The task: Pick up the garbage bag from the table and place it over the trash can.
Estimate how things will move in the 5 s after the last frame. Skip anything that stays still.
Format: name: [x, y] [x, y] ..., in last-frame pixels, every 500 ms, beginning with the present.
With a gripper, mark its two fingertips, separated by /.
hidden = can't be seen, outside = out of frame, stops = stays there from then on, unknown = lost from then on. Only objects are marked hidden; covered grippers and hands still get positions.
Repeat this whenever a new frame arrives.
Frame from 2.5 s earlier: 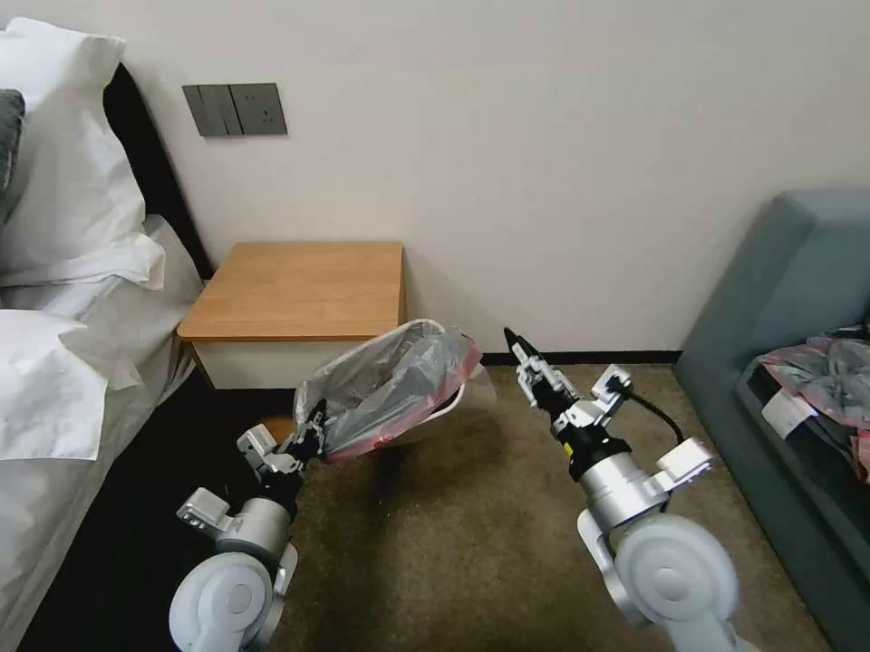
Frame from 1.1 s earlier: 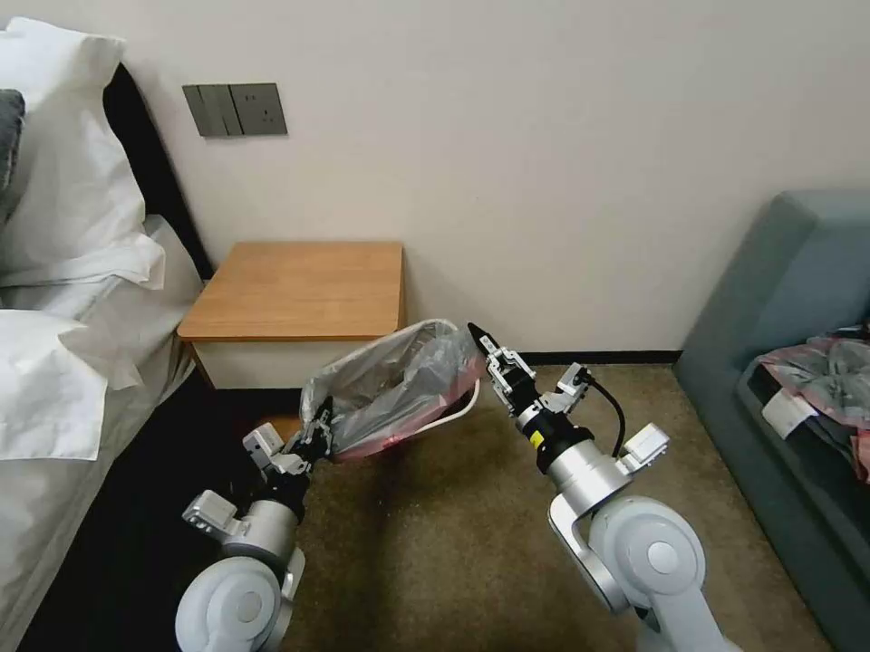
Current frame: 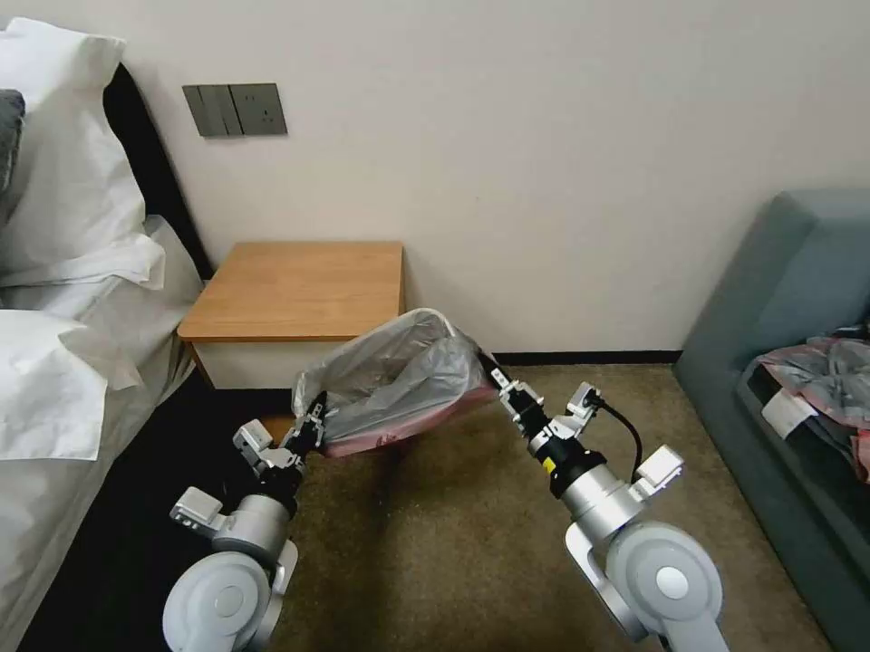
translucent garbage bag with red edge: [393, 384] [393, 383] [393, 382] [394, 384] [396, 399] [399, 416] [405, 426] [411, 436] [419, 445] [429, 452] [436, 459]
pale green trash can: [390, 382] [391, 382] [391, 382] [391, 384] [394, 399] [398, 416] [404, 427] [411, 437] [419, 446] [428, 454] [433, 460]
robot's left gripper: [321, 391]/[321, 390] [321, 389]/[321, 388] [324, 391]/[325, 390] [324, 390]/[325, 389] [317, 394]/[318, 393] [330, 400]/[331, 399] [338, 396]/[340, 396] [340, 398]/[342, 399] [354, 391]/[356, 391] [364, 394]/[366, 394] [373, 398]/[374, 399]
robot's right gripper: [481, 362]/[481, 362] [489, 367]/[489, 367] [492, 368]/[492, 368] [519, 378]/[506, 372] [532, 388]/[507, 379] [473, 349]/[432, 371] [383, 433]/[371, 448] [381, 423]/[381, 423] [399, 432]/[399, 432] [407, 431]/[407, 431] [415, 435]/[415, 436]

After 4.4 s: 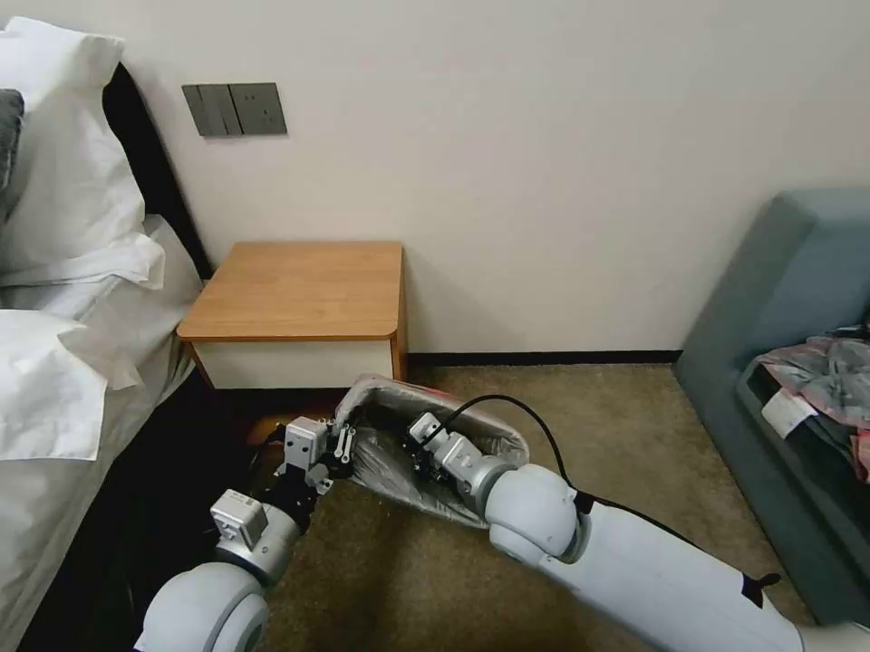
translucent garbage bag with red edge: [428, 451] [434, 458] [440, 465] [436, 465] [427, 463] [416, 463] [420, 483] [424, 498] [424, 502] [423, 496] [423, 488]
pale green trash can: [427, 452] [432, 459] [438, 466] [435, 466] [426, 465] [416, 465] [420, 486] [424, 503] [424, 508] [423, 505] [423, 501]
robot's left gripper: [362, 392]/[364, 393] [371, 397]/[373, 398] [377, 401]/[379, 402] [373, 404]/[375, 405] [365, 412]/[366, 412] [352, 437]/[354, 437] [353, 459]/[355, 459] [358, 484]/[359, 484] [359, 489]/[360, 488] [344, 484]/[376, 479] [321, 483]/[376, 476]
robot's right gripper: [407, 432]/[407, 432] [413, 435]/[413, 436] [417, 437]/[417, 437] [410, 446]/[409, 446] [407, 446]/[407, 446] [419, 434]/[417, 435] [519, 370]/[486, 387] [587, 374]/[523, 396] [582, 375]/[520, 397] [581, 378]/[519, 399] [582, 382]/[521, 403]

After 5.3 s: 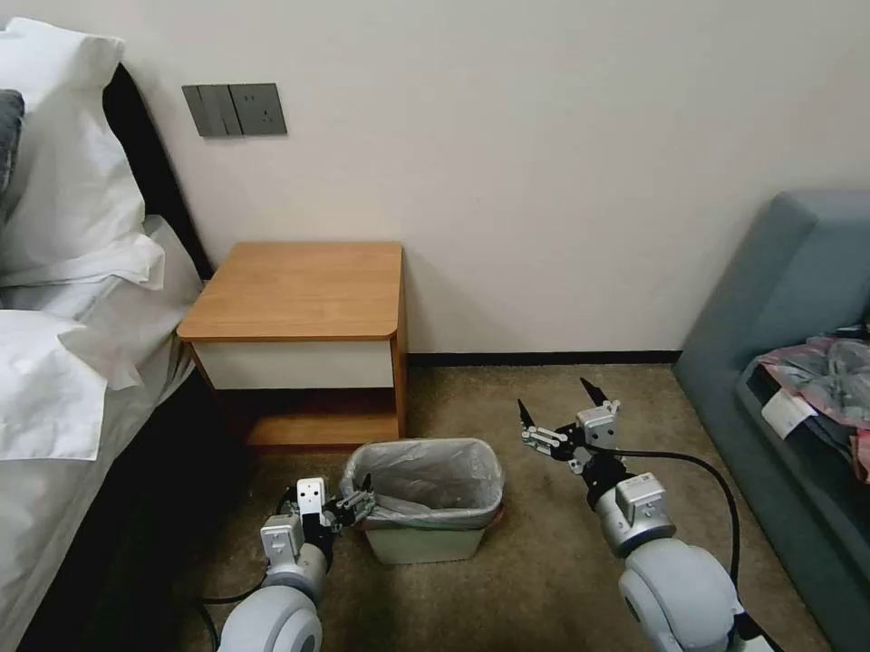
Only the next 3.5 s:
robot's left gripper: [316, 478]/[371, 471] [262, 436]/[327, 432] [258, 452]/[327, 452] [278, 449]/[348, 452] [251, 424]/[326, 424] [234, 435]/[307, 436] stops
robot's right gripper: [582, 382]/[520, 402] [625, 417]/[559, 427] [657, 441]/[588, 443] [651, 431]/[583, 434] [644, 433]/[576, 435] [652, 433]/[585, 434] stops

